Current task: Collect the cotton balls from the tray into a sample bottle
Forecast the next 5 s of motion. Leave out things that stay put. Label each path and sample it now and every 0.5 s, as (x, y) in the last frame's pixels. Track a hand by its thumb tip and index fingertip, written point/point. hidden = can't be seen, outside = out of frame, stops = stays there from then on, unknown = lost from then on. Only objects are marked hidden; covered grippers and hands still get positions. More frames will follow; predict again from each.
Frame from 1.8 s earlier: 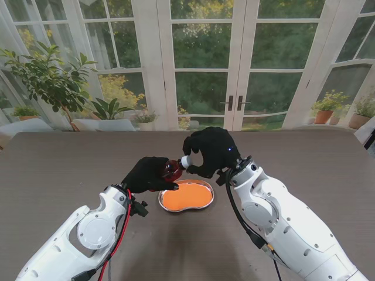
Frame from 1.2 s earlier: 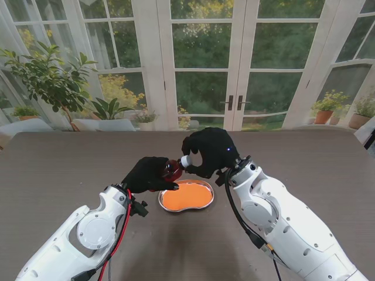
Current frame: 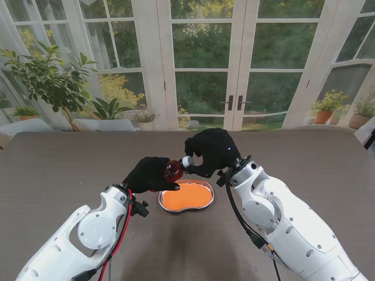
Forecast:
right black-gloved robot hand: (186, 170)/(189, 155) (183, 169)/(190, 157) (181, 167)/(192, 159) (179, 164)/(193, 159) (180, 163)/(189, 154) (189, 169)/(187, 149) (190, 171)/(189, 153) (188, 170)/(190, 155) (186, 169)/(190, 156) (183, 167)/(191, 158) (181, 161)/(192, 160)

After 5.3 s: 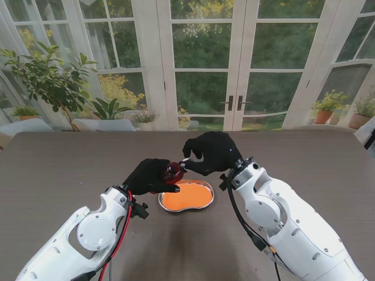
right black-gloved robot hand: (181, 164)/(187, 156) (192, 174)/(188, 153) (187, 172)/(186, 156) (187, 171)/(186, 156) (187, 171)/(185, 157) (188, 171)/(185, 157) (188, 172)/(184, 157) (187, 173)/(184, 157) (184, 171)/(184, 158) (180, 168)/(184, 157) (180, 169)/(178, 149)

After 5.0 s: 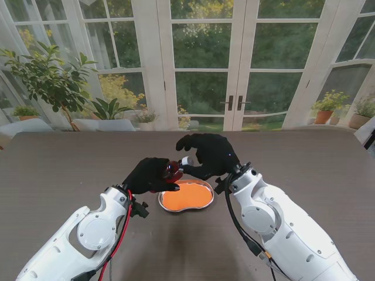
red translucent bottle with white cap: (169, 174) (171, 172) (172, 172) (172, 169) (172, 168) (184, 168) (204, 171) (223, 175) (227, 180) stops
left black-gloved robot hand: (178, 188)/(168, 160) (180, 186)/(170, 158) (181, 186)/(171, 157) (181, 183)/(172, 156) (181, 179)/(175, 150) (174, 177)/(169, 147) (165, 178)/(159, 150) (163, 179)/(156, 153) stops
right black-gloved robot hand: (180, 169)/(178, 149) (179, 178)/(175, 156) (176, 172)/(177, 158) (176, 171)/(177, 157) (179, 170)/(179, 158) (190, 168)/(191, 157) (208, 166)/(209, 157) (224, 169)/(224, 160) (227, 174)/(225, 163) (226, 174)/(223, 164) (224, 176)/(223, 164)

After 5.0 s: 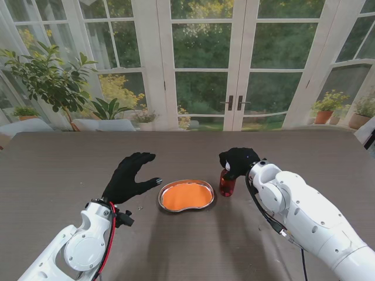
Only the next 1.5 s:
right black-gloved robot hand: (224, 176)/(223, 164) (222, 174)/(221, 155) (216, 160)/(220, 145) (214, 159)/(217, 143)

